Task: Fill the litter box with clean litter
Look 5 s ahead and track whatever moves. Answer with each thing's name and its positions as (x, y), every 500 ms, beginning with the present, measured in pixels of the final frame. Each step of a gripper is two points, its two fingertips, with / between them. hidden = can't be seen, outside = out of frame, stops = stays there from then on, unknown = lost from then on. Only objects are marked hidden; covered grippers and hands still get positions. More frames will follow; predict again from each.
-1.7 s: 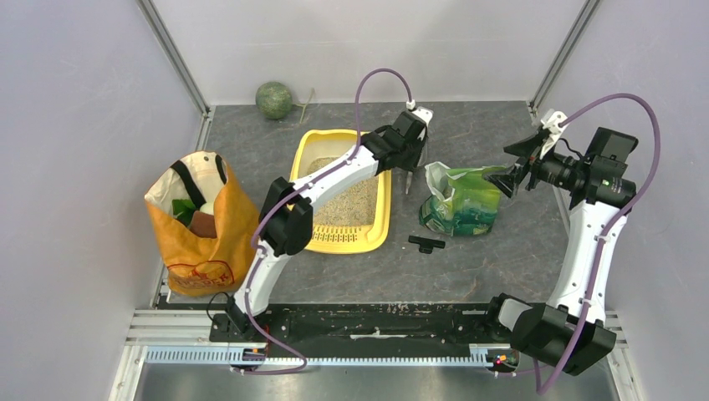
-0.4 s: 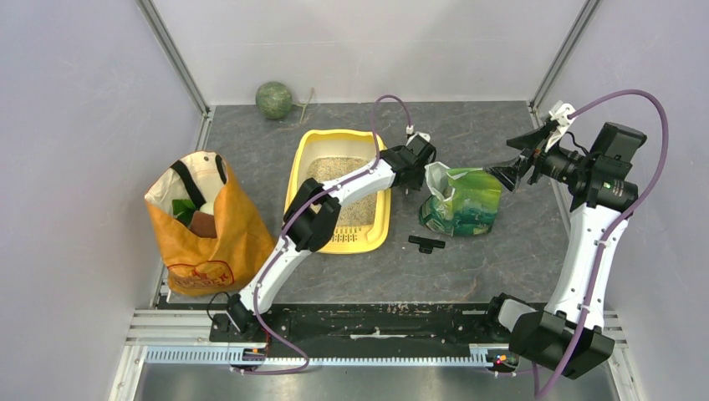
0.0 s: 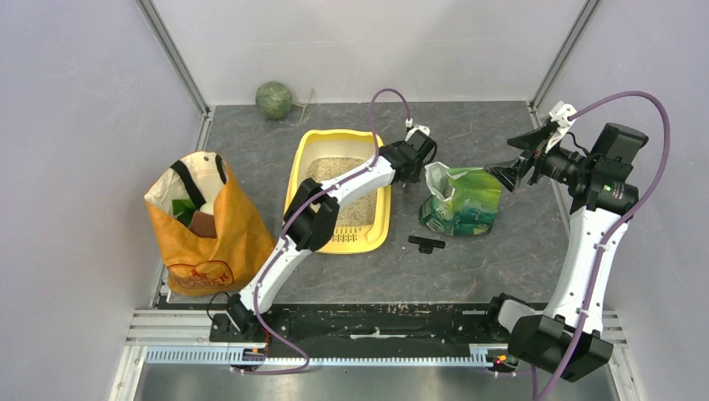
metal scoop: (412, 158) (417, 133) (374, 76) (378, 94) (386, 119) (393, 131) (397, 135) stops
robot's left gripper: (406, 174)/(411, 175) (412, 139)/(417, 141) (370, 72)/(376, 74) (357, 121)/(361, 126) (364, 125)/(367, 132) (370, 120)/(373, 127) (360, 115)/(374, 145) (326, 113)/(339, 119) (352, 130)/(350, 119) (366, 137)/(365, 129) (369, 140)/(368, 133)
robot's right gripper: (486, 165)/(508, 141) (488, 156)/(511, 134) (502, 113)/(524, 105) (489, 104)/(502, 104) (454, 115)/(461, 117) (424, 119)/(424, 124) (419, 133)/(419, 133) (438, 126)/(438, 126) stops

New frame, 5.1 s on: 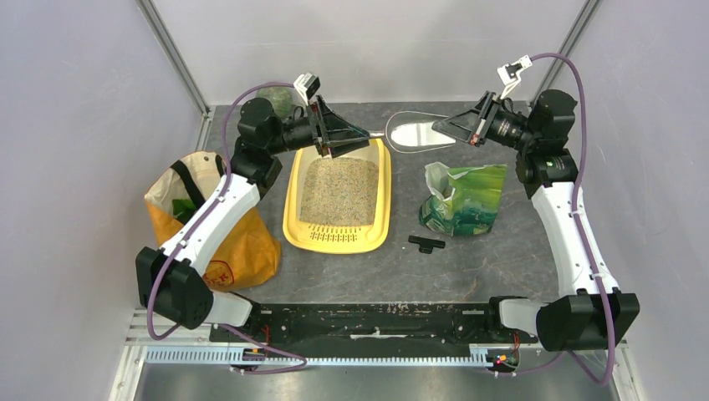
metal scoop: (401, 133) (401, 135) (400, 137) (400, 139) (403, 142) (401, 153) (399, 167) (400, 172) (402, 168) (409, 173) (419, 183)
robot's left gripper: (369, 141)/(369, 134) (369, 140)/(369, 136) (369, 140)/(369, 135) (371, 143)/(372, 139) (372, 145)/(373, 142) (367, 160)/(369, 157) (363, 166)/(366, 164) (374, 166)/(377, 163) (381, 165)/(385, 162) (388, 166)/(393, 165) (409, 181)/(414, 181)
robot's right gripper: (435, 124)/(435, 124) (435, 126)/(435, 126) (434, 128)/(434, 128) (433, 130)/(433, 130) (430, 130)/(437, 132) (493, 128)/(511, 121) (488, 189)/(503, 172) (481, 187)/(485, 181) (475, 179)/(475, 179) (472, 178)/(472, 178) (463, 177)/(463, 177)

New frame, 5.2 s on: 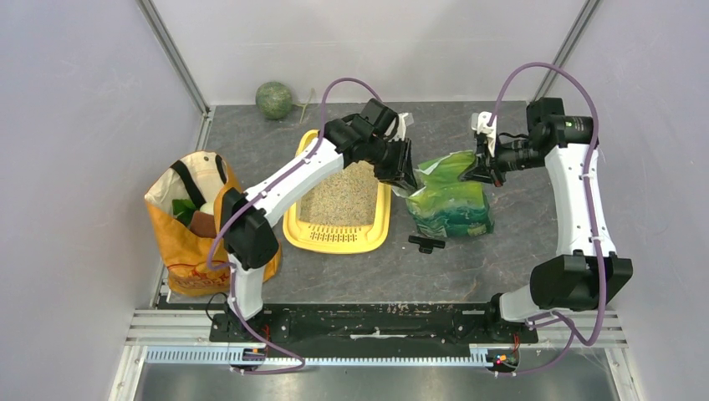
metal scoop: (423, 186) (425, 188) (427, 190) (430, 192) (438, 189) (427, 183) (407, 177) (390, 171) (374, 167) (360, 164) (347, 164)
green litter bag: (450, 197) (450, 196) (450, 196) (455, 197) (461, 195) (456, 193) (449, 189) (445, 185) (437, 184) (429, 183) (425, 183)
robot's left gripper: (409, 186)/(415, 186) (419, 190)/(424, 189) (424, 194)/(429, 193) (434, 199)/(438, 197) (436, 197)/(440, 194) (413, 184)/(416, 181) (382, 172)/(384, 168) (361, 169)/(363, 166) (348, 168)/(350, 165) (333, 165)/(334, 162) (320, 167)/(321, 164)
robot's right gripper: (459, 176)/(459, 176) (454, 175)/(454, 175) (450, 172)/(450, 172) (445, 176)/(445, 176) (448, 170)/(448, 170) (456, 169)/(456, 169) (455, 165)/(455, 165) (448, 161)/(448, 161) (439, 162)/(439, 162) (428, 160)/(428, 160) (422, 160)/(422, 160)

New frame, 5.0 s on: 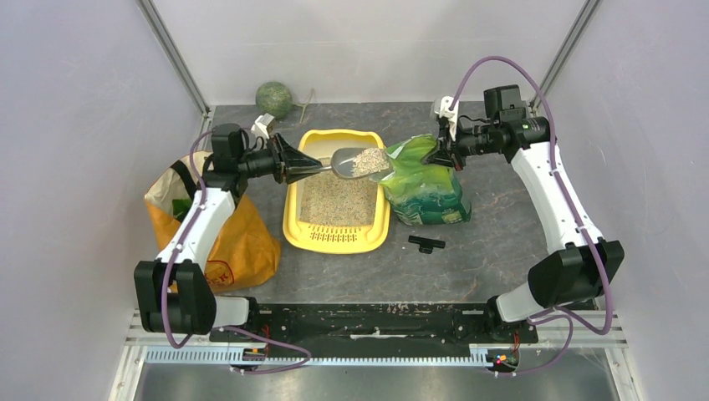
metal scoop: (346, 164) (321, 165) (308, 173) (303, 181) (304, 176) (322, 154) (348, 157) (374, 165) (393, 173) (402, 178) (405, 182)
robot's left gripper: (319, 168)/(320, 164) (295, 166)/(295, 162) (283, 186)/(286, 183) (292, 183)/(298, 183) (289, 180)/(296, 183) (300, 159)/(306, 162) (333, 152)/(338, 154) (357, 159)/(362, 160) (381, 167)/(387, 168) (391, 176)/(397, 176) (397, 184)/(402, 183)

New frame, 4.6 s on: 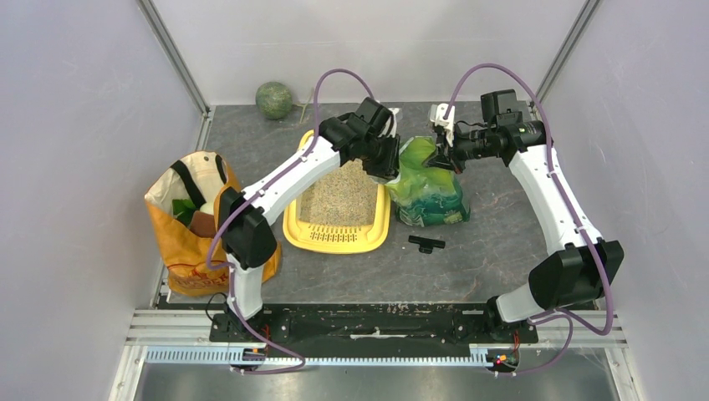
metal scoop: (403, 179) (405, 183) (408, 183) (409, 180) (401, 175) (390, 171) (375, 168) (358, 166) (335, 165) (314, 167) (312, 178)
robot's left gripper: (393, 179)/(399, 179) (400, 187)/(404, 187) (406, 187)/(409, 184) (392, 177)/(395, 174) (388, 173)/(390, 169) (382, 174)/(383, 170) (352, 166)/(354, 162) (327, 165)/(329, 161) (305, 163)/(305, 159) (288, 170)/(290, 166) (300, 179)/(305, 178)

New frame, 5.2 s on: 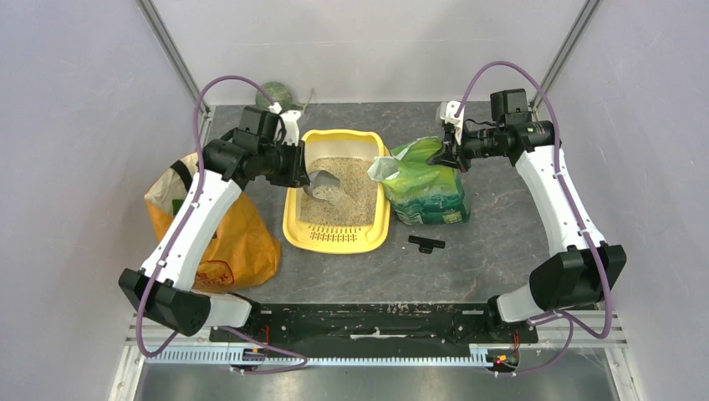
metal scoop: (316, 184) (331, 167) (346, 150) (363, 159) (380, 168) (395, 176) (406, 180) (412, 186) (413, 188) (407, 185) (394, 180)
green litter bag: (423, 183) (423, 183) (423, 183) (423, 183) (423, 183) (424, 183) (425, 183) (431, 187) stops
robot's left gripper: (302, 181)/(308, 182) (294, 171)/(300, 174) (317, 138)/(323, 140) (341, 156)/(345, 158) (370, 164)/(375, 166) (385, 173)/(391, 175) (394, 180)/(400, 182) (404, 191)/(409, 191) (411, 196)/(414, 195) (393, 187)/(396, 184) (378, 183)/(380, 180)

